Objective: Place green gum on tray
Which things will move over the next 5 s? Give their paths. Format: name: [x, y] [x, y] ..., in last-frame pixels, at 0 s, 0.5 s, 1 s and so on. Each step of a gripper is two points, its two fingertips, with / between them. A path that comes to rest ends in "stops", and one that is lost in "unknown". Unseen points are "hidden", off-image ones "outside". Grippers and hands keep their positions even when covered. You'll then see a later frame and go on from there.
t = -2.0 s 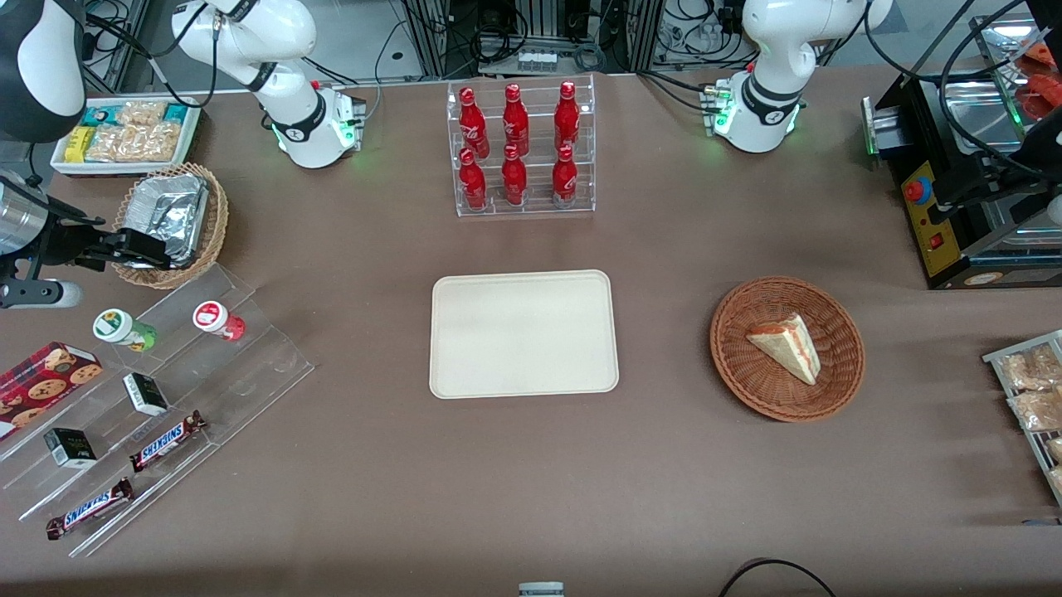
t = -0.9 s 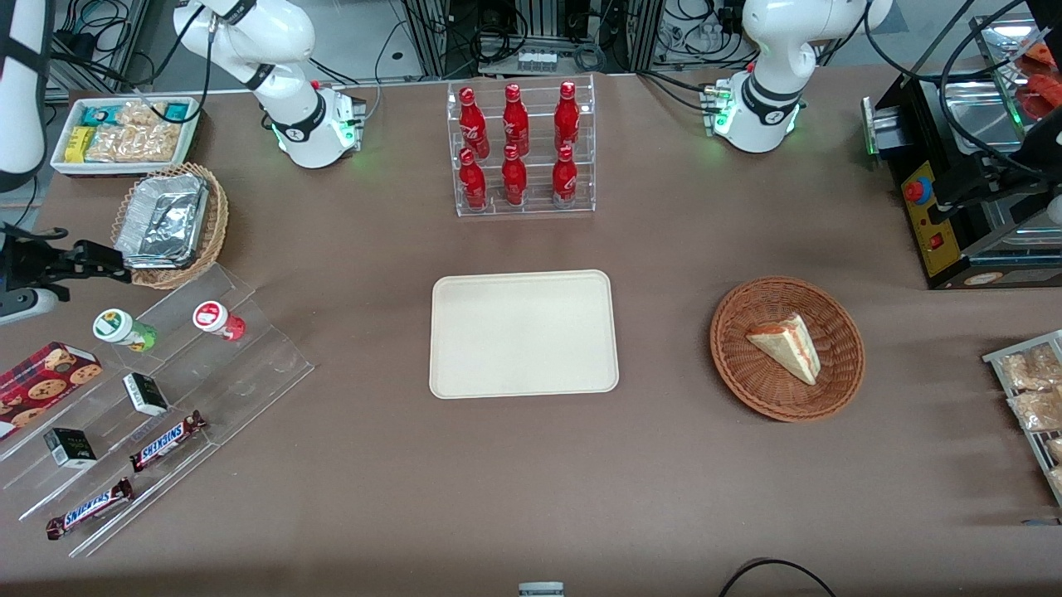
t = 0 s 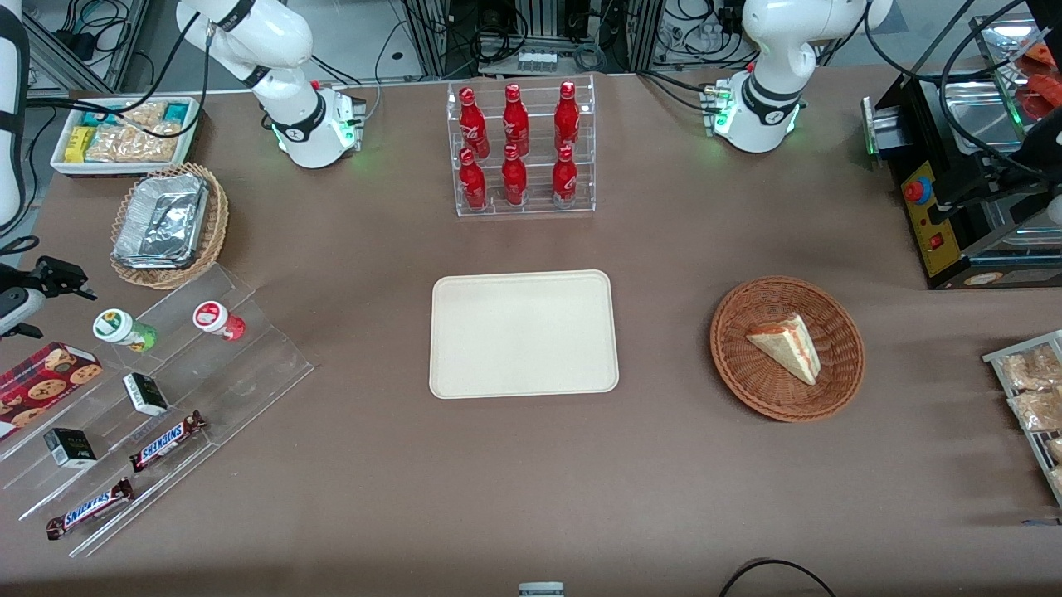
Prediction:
green gum bottle with white lid: [124, 330] [124, 330] [124, 330] [124, 330] [122, 330] [116, 326] [121, 317] [166, 312] [243, 309] [332, 308] [416, 310]
gripper: [42, 332]/[92, 298] [53, 340]/[101, 305] [72, 343]/[118, 310] [88, 343]/[132, 311] [101, 338]/[128, 318] [87, 332]/[115, 311] [91, 323]/[121, 301] [141, 316]/[171, 298] [219, 308]/[251, 295] [308, 302]/[339, 297] [395, 302]/[426, 304]

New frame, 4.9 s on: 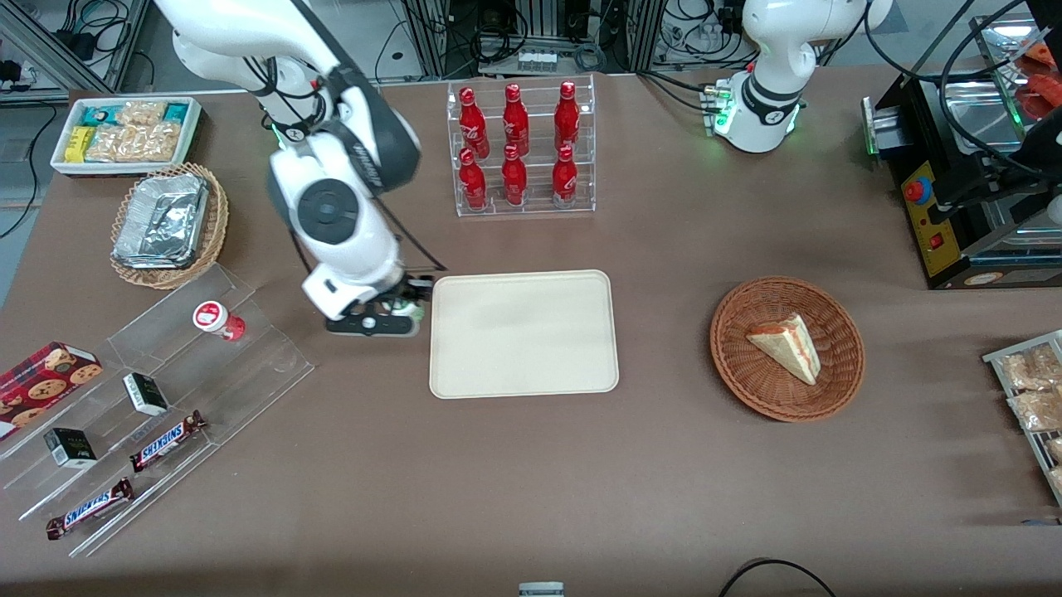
green gum bottle with white lid: [407, 308] [476, 322] [504, 327] [513, 328] stops
gripper: [384, 301]/[416, 301] [460, 316]/[489, 322] [489, 325]/[518, 331] [500, 326]/[527, 332] [502, 325]/[529, 330] [498, 323]/[533, 329] [498, 321]/[542, 326] [468, 313]/[515, 312] [401, 318]/[452, 311] [333, 323]/[387, 314] [224, 309]/[280, 308]

